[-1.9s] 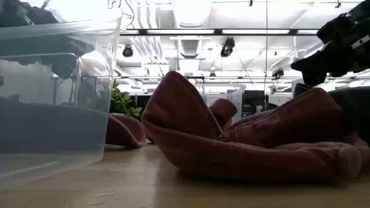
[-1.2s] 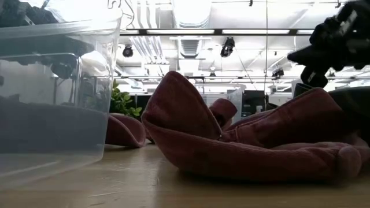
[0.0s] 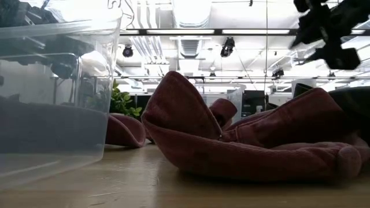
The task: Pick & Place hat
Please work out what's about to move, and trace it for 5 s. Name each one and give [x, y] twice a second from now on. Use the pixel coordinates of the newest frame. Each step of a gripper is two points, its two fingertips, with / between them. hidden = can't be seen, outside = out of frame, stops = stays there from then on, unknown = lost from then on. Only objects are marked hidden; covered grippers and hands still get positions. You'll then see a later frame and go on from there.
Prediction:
dark green cap: [302, 121] [302, 121] [302, 121] [302, 121] [302, 121] [302, 120] [288, 87] [268, 67] [238, 65] [208, 64] [194, 66]
robot's right gripper: [293, 55]/[303, 69] [325, 83]/[338, 87] [362, 108]/[369, 102] [355, 114]/[358, 115] [323, 126]/[330, 126] [329, 132]/[330, 132] [319, 75]/[319, 75] [299, 19]/[299, 19] [241, 17]/[241, 16] [226, 46]/[226, 46] [227, 62]/[227, 62]

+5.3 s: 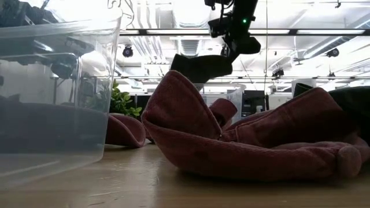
dark green cap: [200, 70] [202, 83] [205, 104] [206, 114] stops
robot's right gripper: [228, 65]/[228, 65] [227, 69]/[226, 68] [227, 68]/[225, 62] [236, 60]/[234, 54] [258, 60]/[260, 61] [284, 28]/[289, 40] [286, 1]/[302, 15] [326, 30]/[362, 35] [330, 85]/[368, 86] [363, 53]/outside outside

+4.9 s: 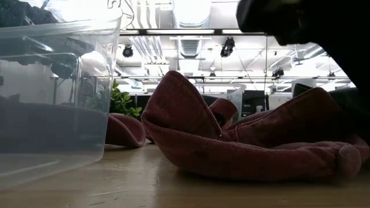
dark green cap: [347, 120] [330, 95] [312, 70] [240, 44] [221, 41] [202, 37] [195, 44] [198, 57] [200, 70] [207, 101] [207, 101]
maroon cap: [254, 136] [253, 136] [251, 136] [230, 134] stops
robot's right gripper: outside outside [352, 24]/[353, 24] [261, 10]/[262, 10] [202, 22]/[202, 22] [208, 34]/[208, 34] [222, 34]/[222, 34] [216, 52]/[216, 52] [218, 65]/[218, 65] [219, 65]/[218, 62] [216, 42]/[219, 40]

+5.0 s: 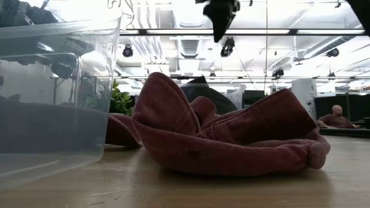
maroon cap: [230, 134] [230, 134] [230, 134] [230, 134] [236, 132] [266, 122] [229, 2] hidden hidden hidden [49, 11]
robot's right gripper: [216, 42]/[219, 40] [205, 11]/[212, 19] [224, 25]/[232, 34] [236, 93]/[242, 96] [241, 117]/[245, 119] [245, 76]/[245, 76] outside outside outside outside outside

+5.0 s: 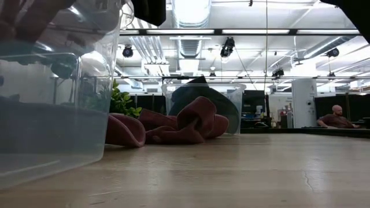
maroon cap: [49, 12] [59, 2] [158, 2] [257, 2] [281, 2] [277, 1] [275, 1] hidden hidden hidden hidden
robot's left gripper: [90, 51]/[90, 51] [90, 51]/[90, 51] [90, 48]/[90, 48] [89, 25]/[89, 25] outside outside outside outside outside outside outside

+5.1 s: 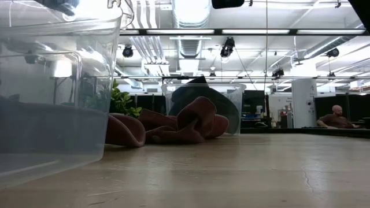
maroon cap: hidden [95, 1] [40, 17] [32, 82] [32, 114] [32, 114] [27, 114] [23, 114] stops
clear plastic bin: [49, 99] [49, 99] [49, 99] [49, 99] [48, 99] [48, 99] [42, 99] [36, 98] stops
robot's right gripper: outside outside/[217, 4] outside/[214, 8] outside/[213, 11] outside/[213, 16] outside/[194, 6] [141, 13]/[164, 37] [206, 45]/[222, 61] [237, 83]/[251, 97] [216, 104]/[231, 116] [201, 117]/[211, 124]

